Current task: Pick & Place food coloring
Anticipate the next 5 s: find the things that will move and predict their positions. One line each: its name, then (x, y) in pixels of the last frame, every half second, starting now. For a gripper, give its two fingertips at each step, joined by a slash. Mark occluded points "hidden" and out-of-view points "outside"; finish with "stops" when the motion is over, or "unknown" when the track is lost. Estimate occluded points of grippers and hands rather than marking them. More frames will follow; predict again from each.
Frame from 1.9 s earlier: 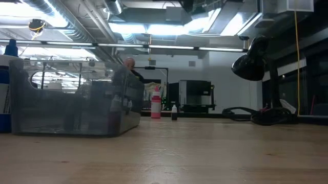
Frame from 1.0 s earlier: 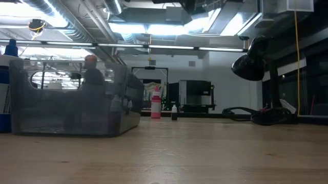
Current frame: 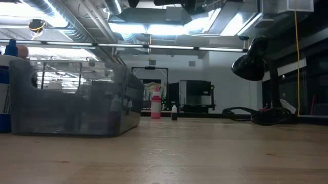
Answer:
robot's left gripper: outside outside outside outside (138, 4)/(138, 4) outside outside outside stops
robot's right gripper: outside/(154, 0) outside outside outside (144, 0)/(145, 6) (111, 16)/(114, 22) (91, 41)/(93, 45) (89, 62)/(93, 66) (93, 71)/(97, 73) (93, 86)/(97, 88) (92, 93)/(96, 95)

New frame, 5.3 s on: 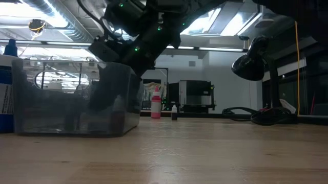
robot's right gripper: (91, 104)/(95, 106) (92, 104)/(96, 106) (92, 104)/(96, 106) (92, 105)/(97, 106) (93, 105)/(97, 107) (91, 105)/(99, 107) (91, 104)/(100, 106) (92, 67)/(100, 72) (109, 41)/(117, 49) (122, 22)/(130, 34) outside/(153, 6)

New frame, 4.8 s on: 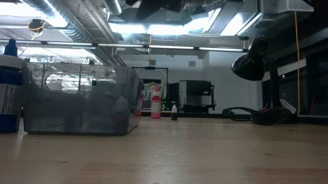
robot's right gripper: outside/(140, 15) outside outside (283, 10)/(266, 12) outside/(288, 1) outside/(305, 3) outside outside outside outside outside

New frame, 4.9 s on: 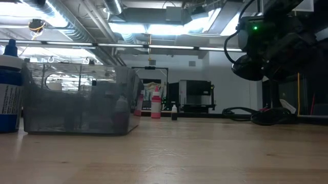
robot's left gripper: outside (69, 20)/(69, 14) (76, 28)/(76, 23) (84, 39)/(84, 34) (88, 49)/(87, 44) (87, 48)/(85, 44) stops
robot's right gripper: outside outside (327, 88)/outside (327, 88)/outside outside outside outside outside outside outside outside

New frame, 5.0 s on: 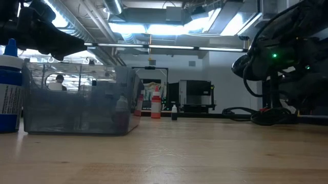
orange food coloring bottle: hidden hidden hidden hidden hidden hidden hidden (275, 73) (244, 60) (193, 38) (142, 16)
robot's right gripper: outside outside outside outside outside outside outside (274, 80)/(279, 84) (234, 35)/(237, 41) (181, 4)/(184, 11) outside/(135, 3)

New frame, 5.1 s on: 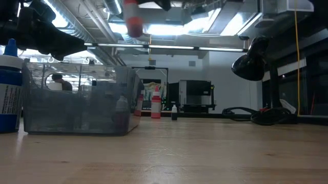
orange food coloring bottle: (132, 11) (112, 32) (92, 54) (81, 72) (85, 84) (86, 93) (86, 97) stops
robot's right gripper: outside/(128, 2) (97, 7)/(103, 15) (81, 38)/(88, 44) (73, 59)/(82, 63) (77, 70)/(86, 73) (81, 76)/(89, 79) (78, 78)/(90, 82) (79, 65)/(95, 73) (102, 42)/(117, 53) (159, 31)/(166, 50) (255, 10)/(240, 41)

